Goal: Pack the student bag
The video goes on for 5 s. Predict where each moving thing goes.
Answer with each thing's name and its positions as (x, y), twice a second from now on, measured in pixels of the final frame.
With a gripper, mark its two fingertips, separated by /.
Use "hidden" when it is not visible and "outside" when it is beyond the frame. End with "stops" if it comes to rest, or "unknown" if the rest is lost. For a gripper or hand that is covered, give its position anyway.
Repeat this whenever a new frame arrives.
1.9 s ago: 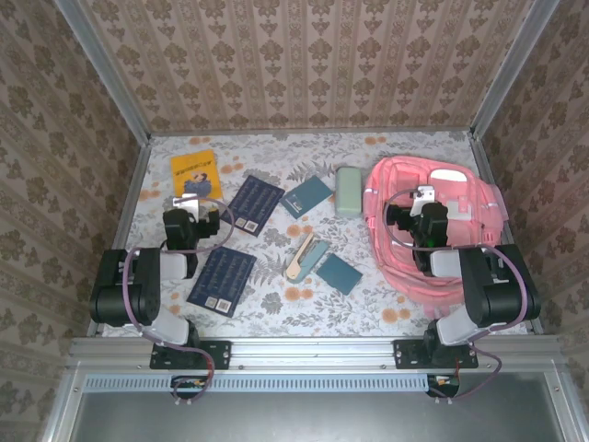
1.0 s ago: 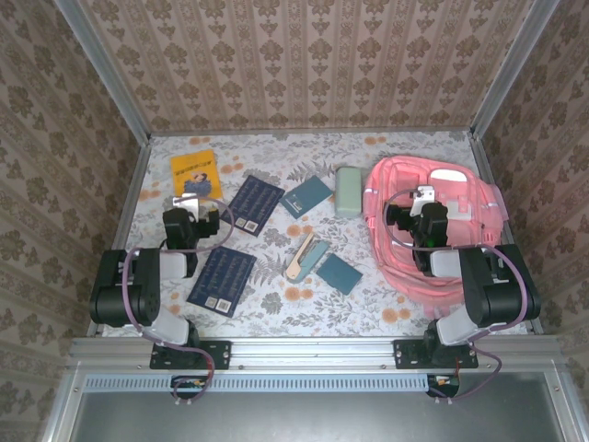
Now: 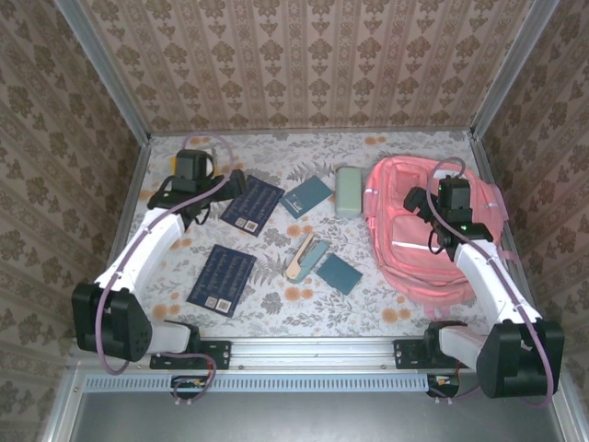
pink backpack: (434, 228) (434, 228) (433, 229) (379, 222) (378, 222) (357, 218) (347, 216) stops
navy blue book: (252, 205) (252, 205) (252, 205) (237, 207) (237, 207) (234, 207) stops
teal notebook with white print: (306, 196) (306, 196) (306, 196) (273, 194) (273, 193) (271, 192) (270, 191) (270, 191) (270, 190) (270, 185) (270, 183)
pale green pencil case: (348, 192) (348, 192) (348, 192) (300, 184) (298, 183) (295, 161) (298, 152) stops
blue and cream stapler: (306, 258) (306, 258) (306, 258) (294, 257) (292, 256) (261, 251) (255, 249) stops
small teal wallet: (339, 274) (339, 274) (339, 274) (319, 281) (319, 281) (277, 287) (258, 292) stops
robot's left gripper: (205, 186)/(237, 180) (246, 188)/(277, 187) (247, 191)/(279, 191) (237, 197)/(270, 197) (236, 197)/(269, 198) (230, 198)/(264, 199) (242, 207)/(273, 204) (280, 257)/(304, 254) (284, 252)/(286, 252) (281, 242)/(281, 242) (281, 242)/(281, 242)
robot's right gripper: (416, 197)/(446, 212) (401, 194)/(429, 208) (378, 197)/(407, 210) (318, 190)/(345, 202) (336, 230)/(368, 232) (287, 243)/(317, 241) (301, 222)/(332, 221) (355, 245)/(384, 243) (371, 257)/(392, 257) (382, 272)/(392, 274) (379, 272)/(387, 274)

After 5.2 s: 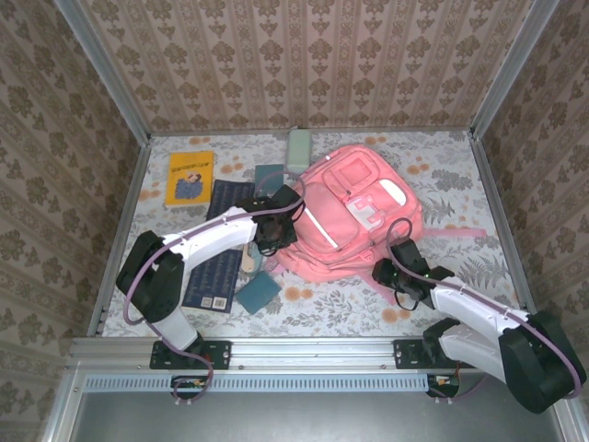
robot's left gripper: (281, 242)/(281, 242) (282, 242)/(282, 242) (285, 244)/(285, 244) (291, 237)/(291, 236) (283, 235)/(294, 228) (289, 258)/(301, 256) (319, 266)/(329, 267) (324, 268)/(333, 271) (329, 267)/(339, 272) (325, 272)/(333, 278) (329, 271)/(331, 273)
robot's right gripper: (378, 270)/(385, 273) (379, 270)/(380, 271) (378, 273)/(378, 273) (349, 273)/(349, 273) (332, 268)/(332, 268) (327, 268)/(337, 268) (359, 258)/(371, 261) (370, 264)/(382, 268) (370, 266)/(382, 270) stops

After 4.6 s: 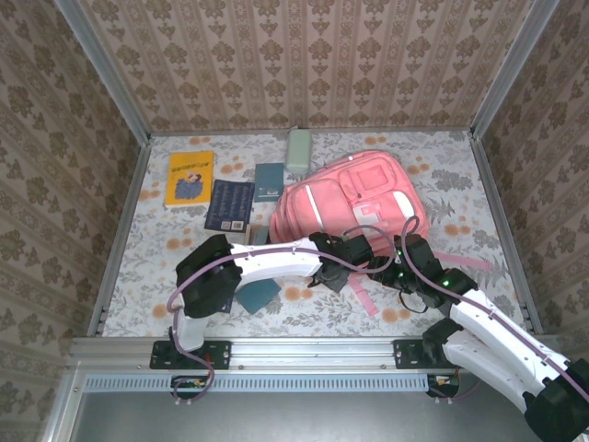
pink backpack: (352, 212) (353, 212) (353, 212) (353, 212) (358, 210) (363, 209) (370, 208) (376, 208) (380, 211) (381, 209) (386, 213)
robot's left gripper: (325, 272)/(333, 278) (329, 272)/(330, 273) (329, 274)/(329, 274) (335, 276)/(335, 276) (329, 270)/(329, 270) (311, 256)/(311, 256) (304, 248)/(304, 248) (319, 255)/(319, 255) (330, 271)/(330, 271) (325, 265)/(326, 265) (311, 238)/(311, 238)
robot's right gripper: (370, 268)/(383, 272) (370, 269)/(383, 273) (368, 270)/(382, 275) (360, 265)/(370, 274) (374, 261)/(374, 261) (394, 252)/(394, 252) (400, 240)/(408, 249) (371, 255)/(381, 264) (354, 272)/(363, 283) (363, 270)/(363, 270) (380, 271)/(380, 271)

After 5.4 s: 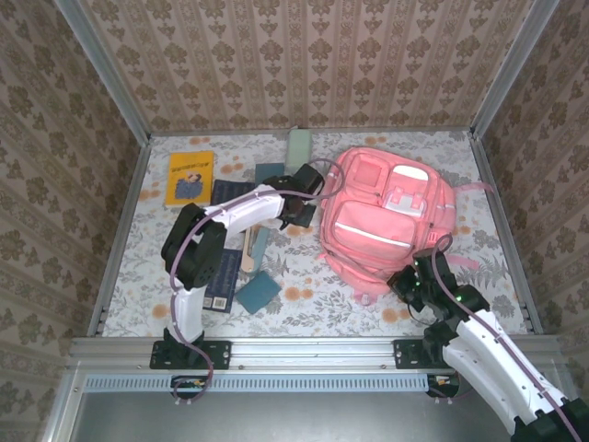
robot's left gripper: (297, 217)/(297, 217) (304, 241)/(316, 243) (321, 247)/(333, 247) (322, 257)/(331, 257) (329, 258)/(330, 258) (323, 248)/(323, 248) (319, 234)/(319, 234) (313, 218)/(313, 218) (317, 231)/(318, 232) (318, 233)/(318, 233) (312, 227)/(312, 228)
robot's right gripper: (390, 283)/(391, 284) (394, 280)/(394, 280) (395, 280)/(395, 280) (395, 280)/(395, 280) (395, 280)/(395, 280) (394, 279)/(394, 279) (396, 275)/(396, 275) (392, 272)/(400, 278) (345, 244)/(356, 246) (329, 238)/(339, 239) (333, 235)/(333, 235)

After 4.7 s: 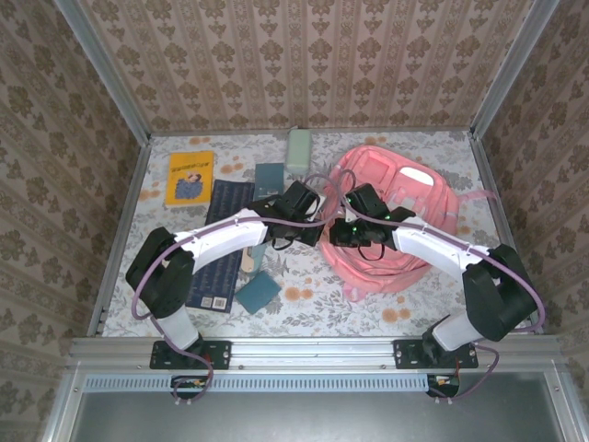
pink backpack: (388, 219) (387, 220) (387, 221) (376, 219) (368, 218) (362, 217) stops
navy blue book: (212, 279) (212, 279) (212, 279) (212, 279) (212, 279) (212, 279) (212, 279) (212, 279) (216, 277) (226, 274) (237, 270)
small teal wallet: (258, 292) (258, 292) (258, 292) (258, 292) (258, 292) (258, 292) (258, 292) (258, 292) (262, 292) (276, 290) (291, 288)
robot's left gripper: (317, 233)/(318, 233) (312, 216)/(313, 216) (319, 198)/(320, 198) (306, 204)/(306, 204) (292, 204)/(297, 203) (254, 199)/(279, 194) (212, 231)/(245, 223) (179, 275)/(205, 254) (188, 289)/(207, 266) (204, 284)/(223, 264) (222, 284)/(243, 264)
robot's right gripper: (332, 238)/(332, 238) (335, 235)/(335, 235) (337, 240)/(337, 240) (335, 241)/(335, 241) (332, 238)/(332, 238) (326, 245)/(338, 243) (343, 248)/(361, 248) (284, 260)/(297, 257) (234, 281)/(243, 277) (274, 262)/(284, 260) (273, 252)/(284, 250)

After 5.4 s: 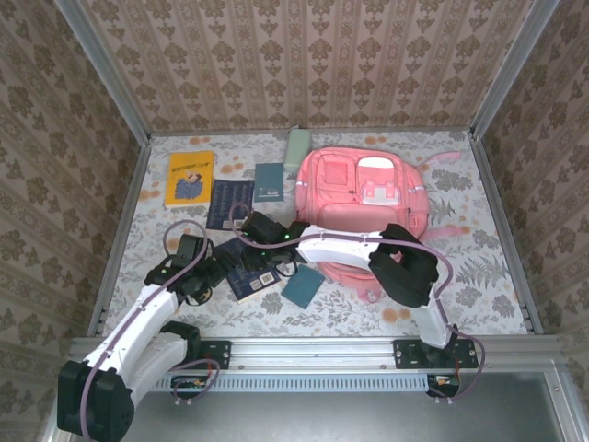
navy blue book: (246, 267) (245, 267) (245, 266) (245, 265) (247, 263) (235, 264) (239, 255) (299, 232) (387, 219) (435, 253) (439, 259)
robot's left gripper: (209, 287)/(229, 265) (216, 282)/(235, 264) (224, 280)/(233, 272) (229, 279)/(233, 276) (227, 280)/(232, 276) (225, 280)/(230, 276) (213, 288)/(231, 277) (222, 246)/(244, 237) (308, 218)/(326, 225) (350, 237)/(359, 253) (352, 243)/(356, 254)
robot's right gripper: (249, 261)/(259, 257) (266, 244)/(278, 241) (262, 259)/(275, 256) (256, 259)/(269, 258) (256, 253)/(265, 256) (239, 265)/(245, 266) (248, 265)/(249, 265) (285, 224)/(287, 224) (394, 230)/(396, 231) (431, 263)/(433, 265) (432, 267)/(434, 269)

